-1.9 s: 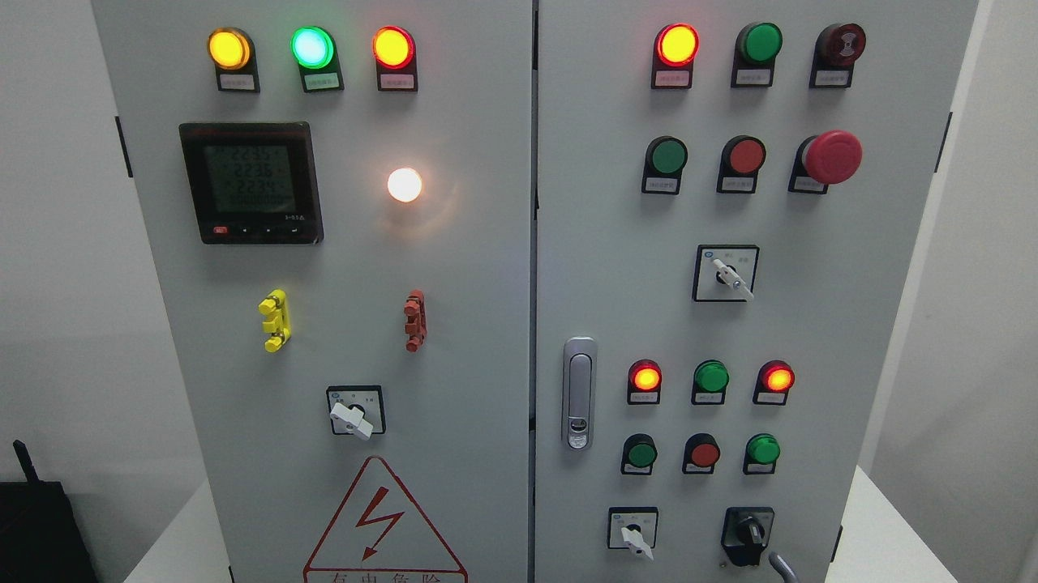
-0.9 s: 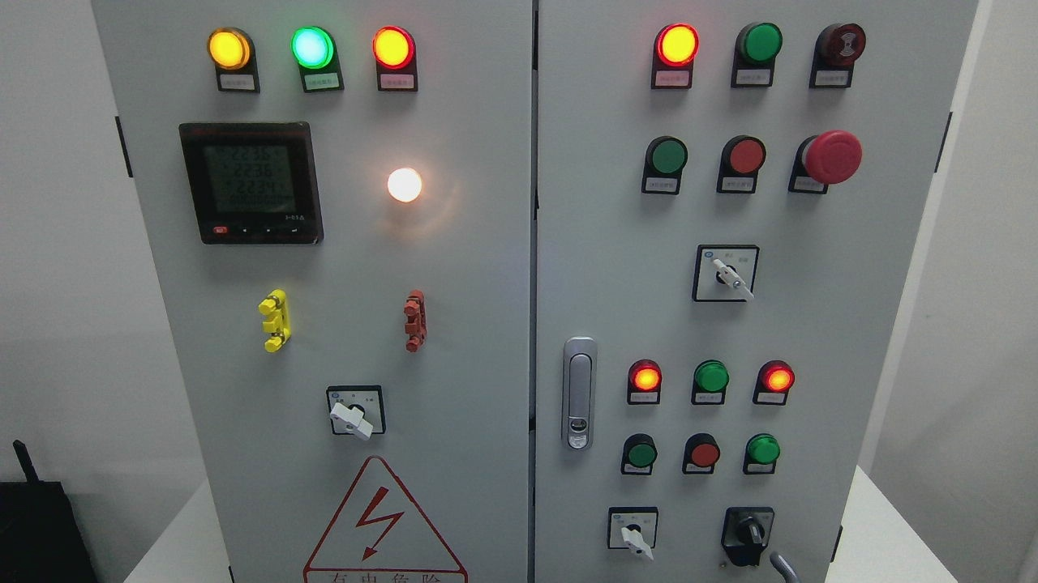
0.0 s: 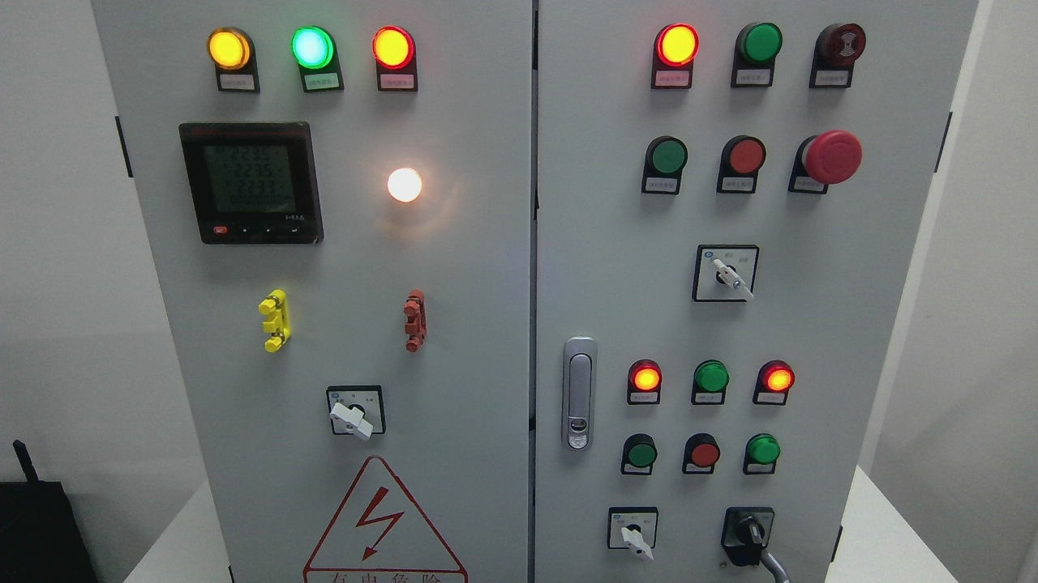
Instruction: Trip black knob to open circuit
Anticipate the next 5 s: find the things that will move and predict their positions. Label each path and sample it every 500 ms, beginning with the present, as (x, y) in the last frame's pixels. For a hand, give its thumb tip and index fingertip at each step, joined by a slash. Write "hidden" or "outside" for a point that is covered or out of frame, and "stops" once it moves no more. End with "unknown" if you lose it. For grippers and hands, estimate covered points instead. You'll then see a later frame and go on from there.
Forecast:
right robot hand: (777, 581)/(764, 554) (772, 581)/(761, 554) (768, 581)/(757, 554) (764, 581)/(752, 554) (763, 581)/(751, 554) (760, 581)/(749, 554) (758, 581)/(747, 554) (755, 581)/(745, 554) stops

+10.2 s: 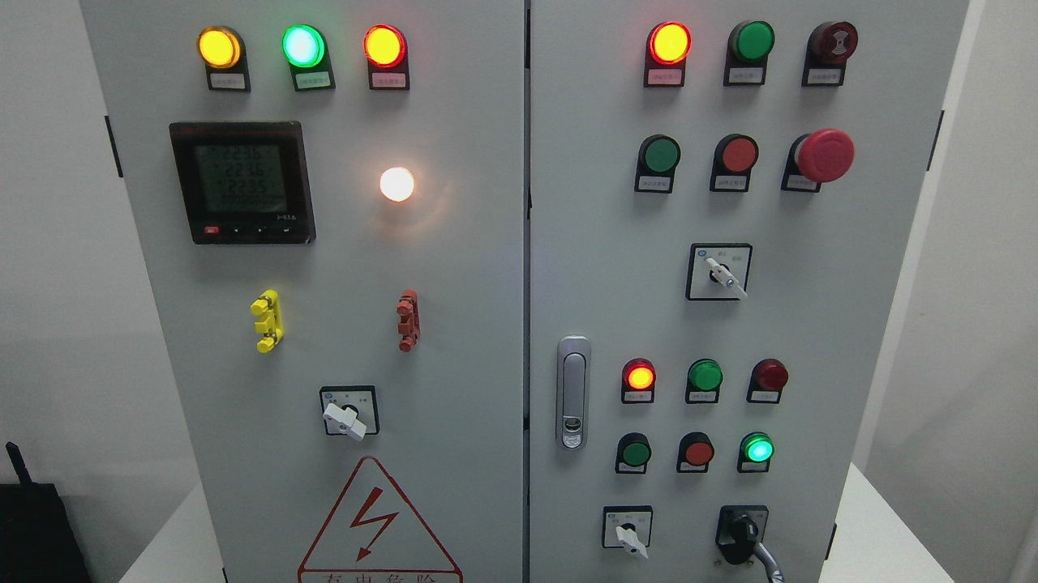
right robot hand: (772, 581)/(757, 547) (775, 581)/(759, 546) (777, 581)/(761, 547) (778, 581)/(762, 547) (779, 581)/(763, 549) (780, 581)/(764, 551) (782, 581)/(769, 567) outside outside outside outside

